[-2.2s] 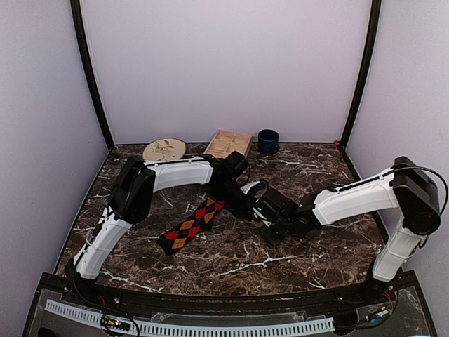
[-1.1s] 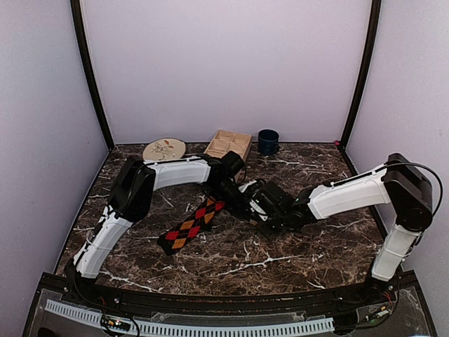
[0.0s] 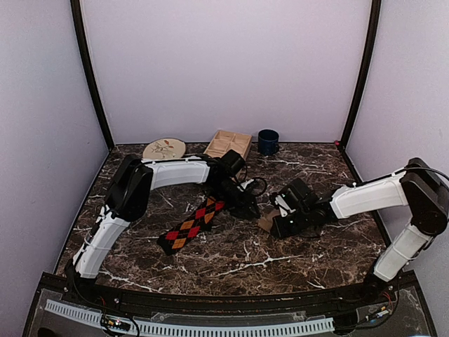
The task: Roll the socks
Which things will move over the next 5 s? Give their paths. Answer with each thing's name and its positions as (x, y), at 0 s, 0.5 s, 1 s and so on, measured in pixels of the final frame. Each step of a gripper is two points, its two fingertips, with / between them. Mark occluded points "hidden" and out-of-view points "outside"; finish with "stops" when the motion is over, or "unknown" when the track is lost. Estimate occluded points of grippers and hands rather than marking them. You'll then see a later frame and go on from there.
brown sock: (271, 222) (278, 224) (281, 225) (283, 226) (283, 226) (283, 227) (284, 227) (286, 227) (287, 228) stops
left gripper: (253, 219)/(259, 216) (256, 217)/(261, 214) (263, 220)/(268, 218) (267, 219)/(272, 216) (271, 222)/(276, 219) (274, 227)/(280, 223) (273, 232)/(279, 229) stops
right gripper: (272, 228)/(276, 237) (276, 232)/(282, 238) (278, 234)/(284, 239) (278, 235)/(285, 240) (278, 236)/(285, 240) (278, 237)/(285, 241) (279, 237)/(285, 242) (279, 237)/(286, 242) (281, 237)/(287, 242) (287, 234)/(292, 239) (287, 229)/(293, 237)

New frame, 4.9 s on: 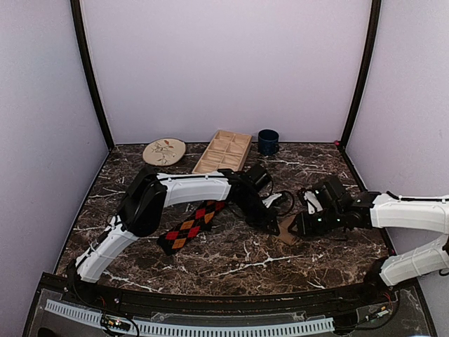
brown sock: (290, 230) (288, 233) (288, 237) (287, 234) (286, 232) (286, 231) (286, 230) (287, 230) (290, 236) (283, 238) (279, 240)
left gripper: (274, 235)/(279, 232) (271, 231)/(276, 229) (263, 229)/(268, 226) (267, 233)/(272, 230) (269, 235)/(275, 232) (269, 235)/(274, 232) (269, 235)/(274, 232) (269, 235)/(274, 232) (260, 225)/(266, 222) (254, 234)/(260, 232) (253, 243)/(259, 240)
right gripper: (288, 228)/(294, 235) (281, 235)/(288, 244) (281, 240)/(288, 247) (283, 241)/(289, 250) (283, 242)/(288, 252) (280, 243)/(284, 252) (280, 241)/(284, 250) (282, 238)/(287, 247) (285, 244)/(292, 252) (278, 245)/(285, 253) (273, 245)/(280, 253)

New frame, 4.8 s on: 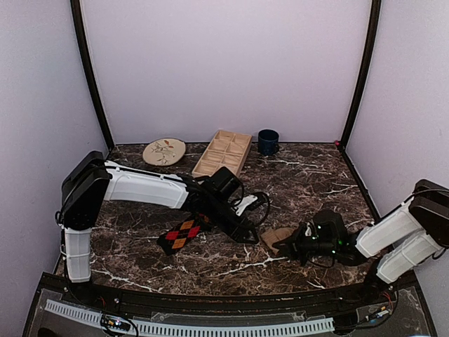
brown sock: (279, 239) (279, 241) (279, 243) (264, 241) (243, 237) (235, 238) (240, 239) (244, 237) (245, 236) (246, 239) (248, 240)
left gripper: (253, 244)/(258, 241) (254, 243)/(261, 239) (256, 242)/(264, 237) (243, 239)/(251, 232) (229, 240)/(239, 233) (225, 249)/(234, 242) (226, 260)/(234, 254) (226, 265)/(235, 261) (227, 266)/(236, 261) (227, 262)/(236, 257) (232, 254)/(240, 251)
right gripper: (274, 245)/(281, 253) (273, 246)/(280, 253) (272, 247)/(279, 254) (260, 247)/(268, 253) (241, 245)/(249, 250) (237, 246)/(245, 250) (244, 246)/(251, 250) (247, 244)/(255, 250) (248, 244)/(256, 250) (248, 243)/(256, 249) (248, 241)/(256, 246)

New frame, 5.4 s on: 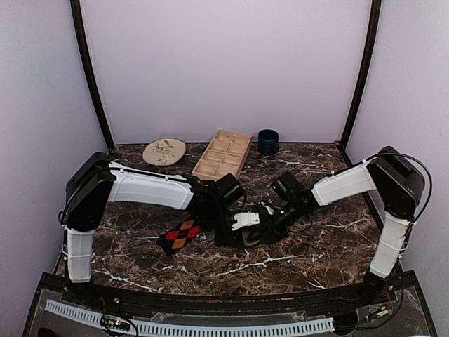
brown sock: (249, 239) (248, 239) (248, 238) (248, 238) (247, 238) (245, 239) (244, 239) (243, 239) (242, 238) stops
right gripper: (248, 239)/(256, 243) (255, 235)/(261, 239) (267, 223)/(273, 228) (264, 234)/(273, 243) (256, 245)/(268, 256) (250, 250)/(264, 262) (248, 251)/(264, 262) (247, 250)/(264, 261) (246, 249)/(262, 260) (245, 246)/(259, 256) (244, 245)/(257, 255)

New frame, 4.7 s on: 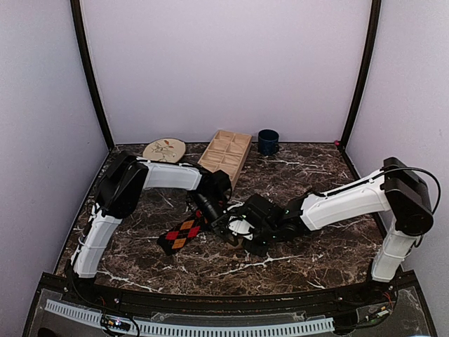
brown sock: (240, 237) (239, 237) (238, 237) (238, 237) (238, 237) (237, 236) (236, 235) (234, 235) (229, 238) (232, 240) (233, 242)
left gripper: (234, 246)/(239, 242) (234, 244)/(239, 240) (234, 242)/(239, 238) (235, 242)/(240, 238) (235, 241)/(239, 237) (227, 235)/(232, 231) (217, 227)/(224, 222) (210, 218)/(217, 214) (219, 232)/(226, 227) (216, 243)/(225, 238) (219, 250)/(228, 245)
right gripper: (244, 246)/(258, 256) (244, 244)/(257, 254) (243, 242)/(255, 252) (245, 245)/(257, 254) (245, 245)/(257, 255) (243, 243)/(254, 254) (242, 242)/(251, 250) (239, 242)/(245, 246) (234, 245)/(239, 249) stops

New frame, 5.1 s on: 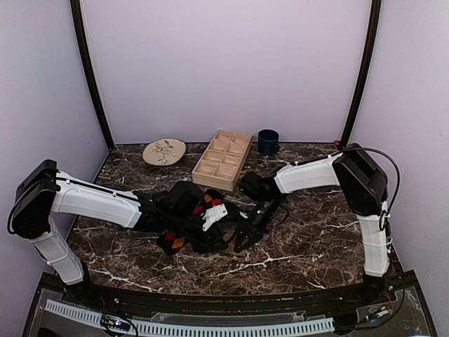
left gripper: (220, 251)/(229, 246) (221, 255)/(230, 250) (222, 257)/(231, 252) (223, 258)/(232, 254) (222, 259)/(231, 256) (221, 258)/(230, 254) (221, 256)/(231, 253) (228, 256)/(236, 253) (231, 258)/(237, 255) (228, 258)/(235, 255) (228, 256)/(234, 253)
right gripper: (234, 249)/(239, 252) (233, 249)/(237, 252) (233, 249)/(237, 253) (233, 250)/(237, 254) (233, 251)/(237, 254) (233, 250)/(238, 253) (235, 247)/(241, 251) (237, 244)/(244, 247) (238, 240)/(246, 244) (243, 235)/(250, 238) (255, 234)/(262, 236)

